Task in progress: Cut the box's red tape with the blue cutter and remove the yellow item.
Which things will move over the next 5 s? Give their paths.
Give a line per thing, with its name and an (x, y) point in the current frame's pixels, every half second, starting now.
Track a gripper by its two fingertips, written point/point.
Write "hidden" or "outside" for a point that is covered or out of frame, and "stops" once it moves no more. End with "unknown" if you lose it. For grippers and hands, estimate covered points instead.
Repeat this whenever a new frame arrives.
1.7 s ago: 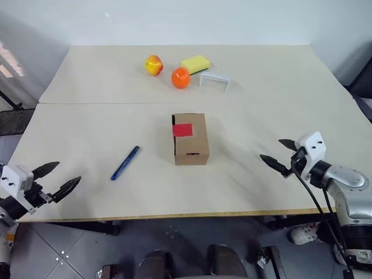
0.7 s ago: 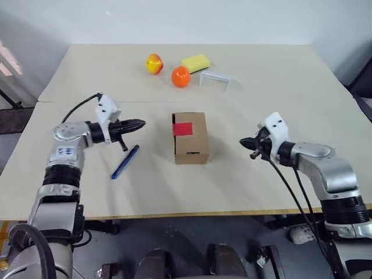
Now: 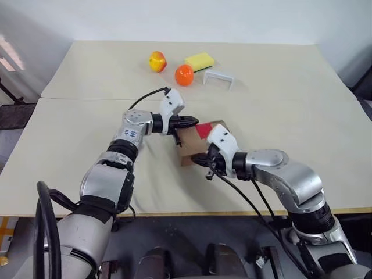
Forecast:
cardboard box with red tape: (203, 143) (207, 144) (212, 147) (220, 152) (224, 151) (221, 151) (219, 151) (222, 151) stops
left gripper: (198, 120)/(199, 122) (186, 131)/(186, 133) (184, 135)/(184, 137) (199, 130)/(199, 132) (200, 126)/(200, 128) (154, 122)/(161, 129) (81, 140)/(97, 154) (62, 163)/(82, 180) (108, 151)/(125, 166) (122, 153)/(131, 163) (128, 157)/(130, 160)
right gripper: (191, 158)/(191, 160) (225, 144)/(224, 146) (246, 142)/(244, 144) (248, 158)/(246, 161) (260, 156)/(259, 159) (270, 142)/(265, 153) (270, 127)/(262, 146) (263, 115)/(255, 137) (257, 105)/(248, 131) (260, 109)/(249, 136) (259, 109)/(248, 136)

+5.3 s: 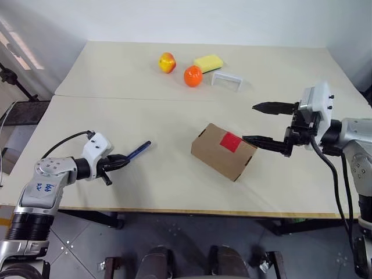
blue cutter: (133, 155) (132, 174) (148, 185) (150, 186) (151, 186) (152, 187) (150, 187) (151, 179) (152, 156) (170, 131) (170, 129)
left gripper: (128, 157)/(130, 160) (123, 176)/(124, 180) (139, 185)/(140, 189) (142, 185)/(142, 190) (144, 185)/(144, 190) (145, 185)/(145, 191) (144, 186)/(144, 192) (143, 179)/(144, 184) (142, 159)/(144, 164) (160, 134)/(163, 138) (166, 129)/(169, 134)
right gripper: (252, 107)/(242, 137) (206, 121)/(203, 153) (177, 162)/(172, 171) (174, 167)/(173, 178) (170, 172)/(173, 185) (169, 176)/(173, 188) (161, 178)/(165, 189) (166, 166)/(168, 177) (188, 133)/(187, 145) (176, 117)/(180, 122) (166, 127)/(168, 131)

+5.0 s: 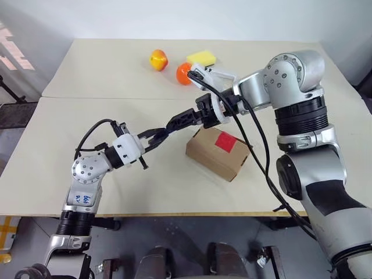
blue cutter: (170, 129) (171, 128) (177, 119) (182, 110) (204, 102) (237, 104) (238, 116) (239, 121) (238, 119) (234, 115) (236, 120)
left gripper: (166, 129)/(169, 134) (166, 129)/(169, 135) (151, 140)/(159, 149) (136, 150)/(150, 164) (167, 144)/(177, 154) (216, 137)/(216, 139) (213, 146)/(213, 148) (207, 145)/(206, 148) stops
right gripper: (166, 127)/(168, 131) (174, 125)/(177, 128) (179, 116)/(182, 119) (184, 106)/(187, 111) (206, 100)/(208, 104) (238, 103)/(240, 107) (239, 115)/(241, 119) (239, 119)/(241, 124) (238, 118)/(240, 122) (234, 114)/(236, 118) (237, 118)/(239, 123)

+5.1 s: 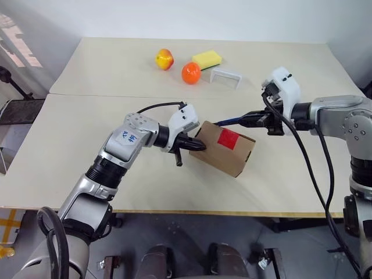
cardboard box with red tape: (222, 149) (224, 152) (227, 154) (229, 156) (229, 158) stops
blue cutter: (237, 121) (245, 124) (251, 128) (258, 135) (264, 140) (268, 146) (272, 153) (276, 148) (274, 136) (269, 130) (266, 129)
left gripper: (206, 146)/(206, 149) (208, 146)/(208, 149) (209, 146)/(209, 148) (210, 144)/(210, 146) (213, 141)/(213, 143) (216, 140)/(216, 142) (220, 139)/(219, 141) stops
right gripper: (238, 119)/(239, 124) (246, 123)/(248, 127) (251, 126)/(253, 131) (258, 133)/(259, 138) (263, 138)/(265, 143) (268, 144)/(270, 149) (273, 150)/(275, 155) (278, 146)/(279, 150) (276, 133)/(277, 138) (269, 128)/(271, 133) (267, 127)/(269, 131)

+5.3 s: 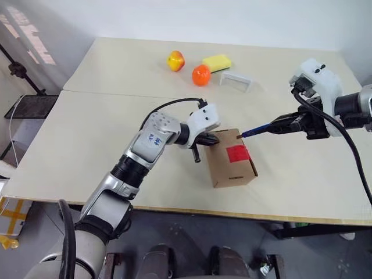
cardboard box with red tape: (230, 158) (228, 158) (228, 158) (229, 158) (231, 158) (231, 160) (226, 161) (224, 160) (222, 159) stops
blue cutter: (264, 128) (269, 131) (266, 133) (265, 137) (265, 142) (267, 148) (265, 154) (268, 157) (271, 159) (274, 161) (291, 154)
left gripper: (219, 140)/(219, 142) (213, 142)/(212, 145) (212, 144)/(212, 147) (215, 145)/(215, 147) (220, 145)/(219, 147) (224, 145)/(223, 147) (226, 143)/(225, 146) (227, 143)/(227, 145) (229, 142)/(229, 145) (231, 142)/(230, 144) (225, 120)/(225, 122)
right gripper: (266, 126)/(267, 131) (272, 128)/(274, 133) (269, 131)/(270, 135) (267, 136)/(268, 140) (266, 141)/(267, 146) (267, 147)/(268, 152) (267, 155)/(266, 159) (270, 158)/(270, 162) (274, 159)/(274, 164) (278, 160)/(278, 166) (307, 158)/(296, 160)

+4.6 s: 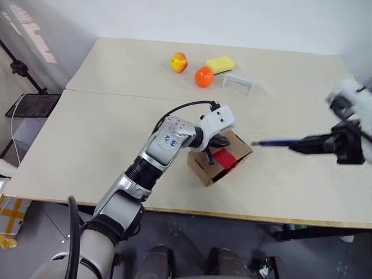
blue cutter: (284, 143) (292, 157) (289, 159) hidden (294, 161) (289, 160) stops
left gripper: (230, 142)/(230, 144) (224, 115)/(224, 117) (202, 126)/(202, 128) (203, 137)/(203, 139) (206, 148)/(206, 149) (202, 152)/(202, 154) (196, 145)/(195, 147) (202, 129)/(202, 131) (214, 143)/(214, 146) (212, 146)/(212, 148) (210, 148)/(210, 149)
right gripper: (289, 142)/(289, 148) (311, 161)/(298, 164) (277, 150)/(264, 159) (245, 159)/(244, 161) (250, 149)/(249, 151) (240, 148)/(239, 150) (235, 145)/(234, 147) (243, 136)/(242, 138) (233, 148)/(232, 150) (241, 147)/(240, 149) (248, 146)/(247, 148)

